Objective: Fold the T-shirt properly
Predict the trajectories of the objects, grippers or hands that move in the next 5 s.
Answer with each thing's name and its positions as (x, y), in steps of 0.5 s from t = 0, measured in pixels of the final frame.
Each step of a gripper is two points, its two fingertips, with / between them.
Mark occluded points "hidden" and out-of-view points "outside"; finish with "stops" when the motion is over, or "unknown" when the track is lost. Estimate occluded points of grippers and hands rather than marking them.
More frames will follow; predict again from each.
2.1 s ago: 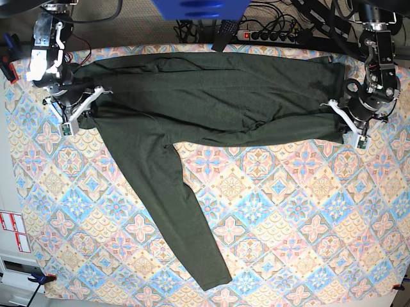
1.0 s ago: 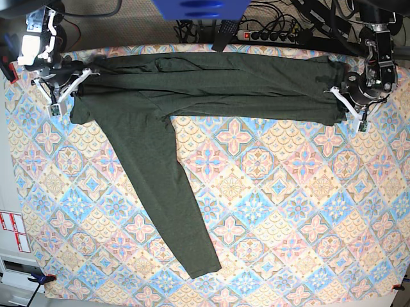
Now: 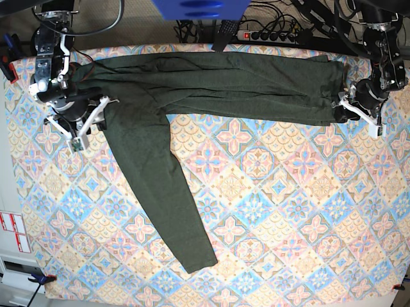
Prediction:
dark green long-sleeved T-shirt: (193, 112) (193, 112) (193, 112) (193, 112) (193, 112) (194, 111) (197, 109) (199, 105) (200, 101) stops
robot's left gripper: (346, 115)/(334, 117) (340, 118)/(328, 122) (335, 125)/(325, 130) stops
robot's right gripper: (105, 119)/(93, 122) (115, 159)/(102, 162) (125, 172)/(114, 174) (136, 168)/(125, 169) (136, 164)/(125, 165) (142, 158)/(132, 162) (163, 148)/(162, 149) (169, 134)/(168, 134) (179, 87)/(178, 87) (188, 76)/(188, 77) (172, 127)/(160, 136)

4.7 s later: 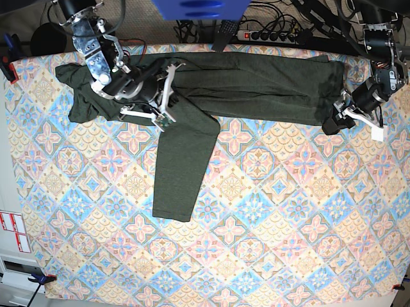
dark green long-sleeved T-shirt: (201, 100) (201, 100) (201, 100) (201, 100) (201, 100) (201, 99) (201, 96) (202, 92) stops
robot's left gripper: (333, 124)/(323, 129) (333, 124)/(323, 129) (330, 124)/(321, 129) (329, 123)/(320, 129) (329, 124)/(320, 129) (329, 123)/(320, 128) (329, 123)/(320, 128) (330, 121)/(320, 126) (330, 121)/(320, 126) (328, 127)/(317, 131) (311, 151)/(298, 153)
robot's right gripper: (174, 93)/(171, 95) (165, 112)/(154, 120) (164, 136)/(152, 143) (165, 126)/(154, 132) (168, 122)/(157, 128) (178, 121)/(176, 122) (192, 114)/(190, 116) (204, 105)/(202, 106) (232, 98)/(231, 100) (233, 98)/(230, 102) (190, 124)/(181, 132)

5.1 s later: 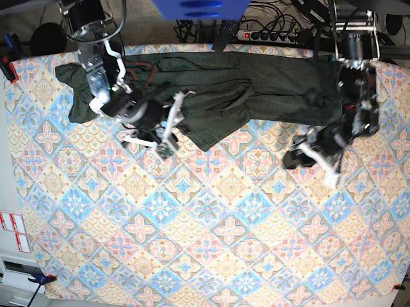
robot's left gripper: (300, 158)/(286, 158) (244, 155)/(229, 150) (221, 151)/(206, 143) (204, 137)/(203, 137) (223, 135)/(223, 134) (257, 149)/(256, 148) (234, 149)/(218, 137) (220, 145)/(203, 134) (205, 136)/(189, 124) (201, 131)/(200, 130) (233, 145)/(232, 144)
robot's right gripper: (181, 122)/(172, 129) (127, 107)/(116, 111) (126, 108)/(115, 112) (126, 109)/(116, 112) (127, 110)/(117, 114) (128, 110)/(117, 114) (134, 107)/(123, 110) (134, 106)/(124, 109) (134, 102)/(124, 105) stops

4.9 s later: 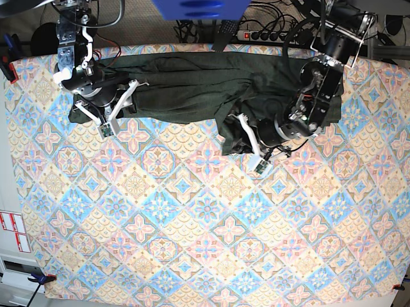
robot's left gripper: (230, 145)/(229, 144) (268, 139)/(267, 139) (308, 119)/(307, 119) (323, 103)/(322, 103) (351, 99)/(333, 91) (354, 102)/(338, 101) (349, 95)/(334, 95) (348, 96)/(332, 96) (342, 89)/(327, 90) (319, 89)/(308, 88) (307, 90)/(304, 89)

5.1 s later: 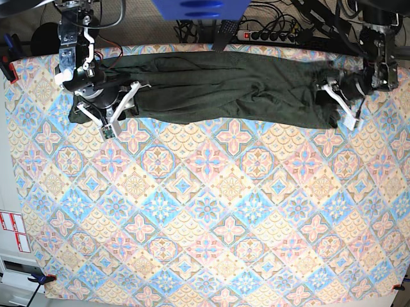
dark green long-sleeved T-shirt: (202, 88) (232, 98) (224, 97) (216, 96) stops
robot's left gripper: (316, 97)/(314, 97) (361, 120)/(359, 120) (329, 125)/(326, 125) (286, 110)/(284, 110) (265, 107)/(259, 106) (276, 123)/(262, 117) (315, 123)/(302, 120) (315, 123)/(302, 120) (316, 121)/(304, 119) (316, 122)/(304, 120) (317, 126)/(304, 125)
robot's right gripper: (136, 105)/(125, 108) (135, 103)/(125, 106) (135, 104)/(125, 107) (134, 104)/(124, 108) (134, 104)/(124, 108) (134, 105)/(123, 108) (134, 95)/(117, 99) (148, 92)/(133, 92) (153, 90)/(139, 89) (138, 92)/(123, 91) (135, 88)/(116, 87)

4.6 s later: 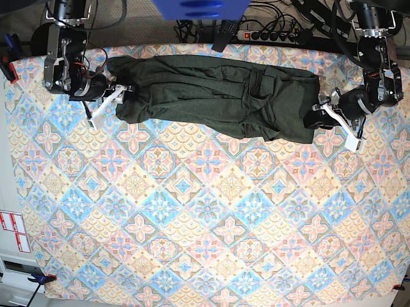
dark green long-sleeved T-shirt: (214, 96) (214, 96) (214, 96) (215, 96) (221, 96) (226, 95) (220, 97) (221, 102) (221, 107) (229, 106) (239, 104)
robot's left gripper: (317, 122)/(304, 120) (317, 127)/(304, 125) (317, 127)/(304, 125) (317, 127)/(304, 125) (317, 127)/(304, 125) (317, 130)/(305, 129) (318, 131)/(305, 129) (332, 133)/(319, 133) (338, 131)/(325, 131) (350, 127)/(337, 128) (348, 124)/(335, 124)
robot's right gripper: (138, 88)/(124, 87) (137, 87)/(115, 86) (135, 82)/(115, 80) (151, 77)/(131, 79) (161, 79)/(142, 80) (168, 71)/(164, 71) (149, 99)/(145, 99) (142, 120)/(138, 119) (169, 121)/(165, 122) (208, 113)/(203, 116) (232, 117)/(228, 122)

